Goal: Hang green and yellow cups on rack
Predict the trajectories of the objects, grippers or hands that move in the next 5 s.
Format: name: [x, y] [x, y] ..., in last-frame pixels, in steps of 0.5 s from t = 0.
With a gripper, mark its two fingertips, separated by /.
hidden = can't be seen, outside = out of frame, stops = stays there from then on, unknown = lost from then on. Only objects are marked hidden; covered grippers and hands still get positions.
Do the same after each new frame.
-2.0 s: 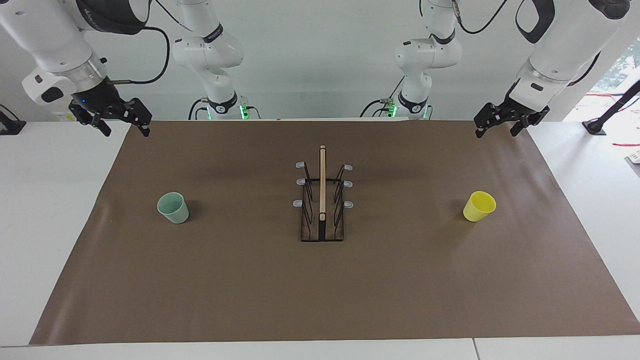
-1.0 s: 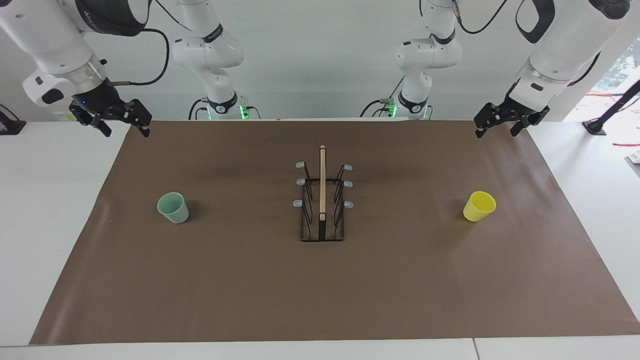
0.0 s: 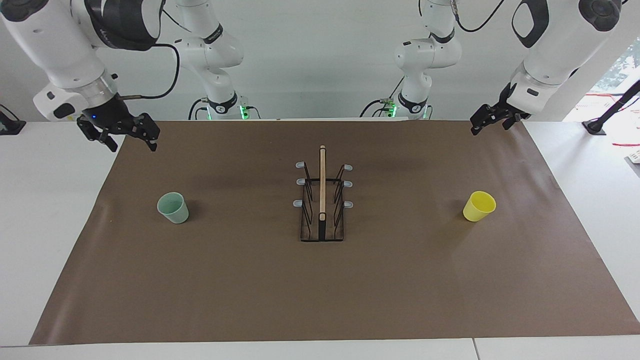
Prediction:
yellow cup: [479, 206] [479, 206] [479, 206] [479, 206] [479, 206] [479, 206] [478, 206] [477, 207] [476, 207] [483, 205] [474, 190]
robot's left gripper: [476, 132]/[505, 127] [496, 147]/[505, 131] [503, 173]/[492, 150] [520, 197]/[501, 172] [512, 214]/[491, 193] [499, 210]/[478, 190] [492, 217]/[469, 200] [487, 220]/[463, 203] [481, 222]/[460, 206] [492, 222]/[473, 211] [484, 206]/[467, 193]
robot's right gripper: [115, 148]/[152, 147] [133, 187]/[172, 184] [160, 195]/[186, 175] [177, 209]/[191, 183] [182, 215]/[192, 188] [189, 218]/[199, 192] [194, 224]/[204, 199] [187, 224]/[196, 200] [183, 222]/[189, 198] [176, 224]/[182, 199] [175, 223]/[179, 198]

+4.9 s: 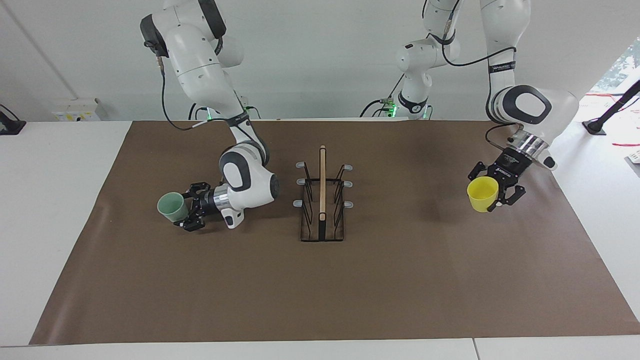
green cup: [173, 207] [171, 206] [168, 204] [154, 195] [145, 193] [146, 192] [171, 187] [200, 175] [227, 160] [239, 151] [252, 144]
yellow cup: [483, 194] [447, 177] [412, 162] [389, 158] [374, 158] [364, 159] [363, 160] [363, 164] [358, 163] [349, 169] [342, 175]
robot's left gripper: [490, 210]/[471, 198] [457, 190]/[447, 175] [420, 180]/[417, 166] [391, 169]/[393, 157] [375, 167]/[381, 156] [368, 171]/[375, 160] [367, 172]/[375, 161] [369, 177]/[376, 165] [361, 174]/[369, 163] [349, 171]/[357, 161] [342, 165]/[354, 149]
robot's right gripper: [175, 223]/[180, 198] [170, 222]/[174, 199] [165, 218]/[171, 201] [142, 205]/[156, 190] [121, 195]/[142, 183] [128, 198]/[147, 184] [163, 195]/[180, 178] [202, 187]/[213, 166] [232, 173]/[238, 149] [253, 155]/[255, 131] [258, 156]/[260, 133]

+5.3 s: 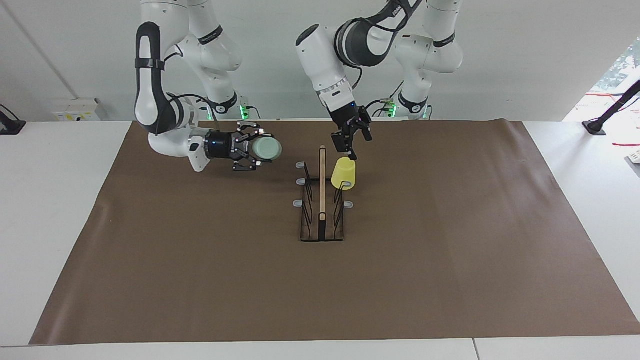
green cup: [265, 149] [291, 157] [299, 162] [299, 167] [300, 170] [305, 174] stops
robot's left gripper: [355, 160]/[369, 142] [404, 170]/[424, 151] [435, 172]/[460, 159] [443, 168]/[470, 157] [466, 157]/[495, 149] [483, 140]/[513, 134] [488, 134]/[519, 130] [488, 133]/[520, 131] [482, 133]/[514, 131] stops
robot's right gripper: [271, 161]/[274, 138] [296, 170]/[301, 148] [303, 174]/[308, 154] [302, 178]/[308, 158] [298, 181]/[306, 154] [293, 182]/[301, 154] [262, 181]/[269, 152] [230, 191]/[243, 166] [186, 188]/[214, 174] [154, 151]/[187, 147] [151, 133]/[184, 132]

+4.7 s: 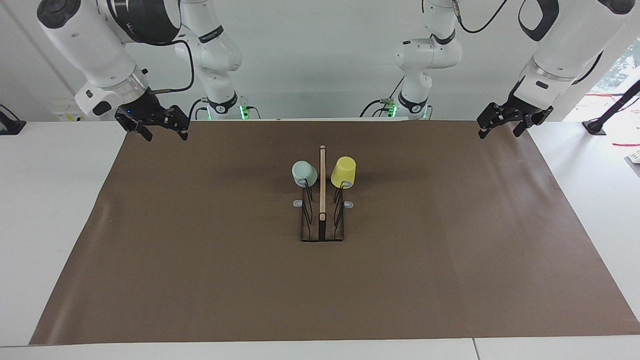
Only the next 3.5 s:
robot's right gripper: [151, 138]/[184, 137] [146, 134]/[179, 134] [130, 141]/[163, 142] [126, 136]/[162, 137] [113, 136]/[148, 139] [115, 130]/[150, 132] [112, 129]/[147, 132] [110, 132]/[146, 134]

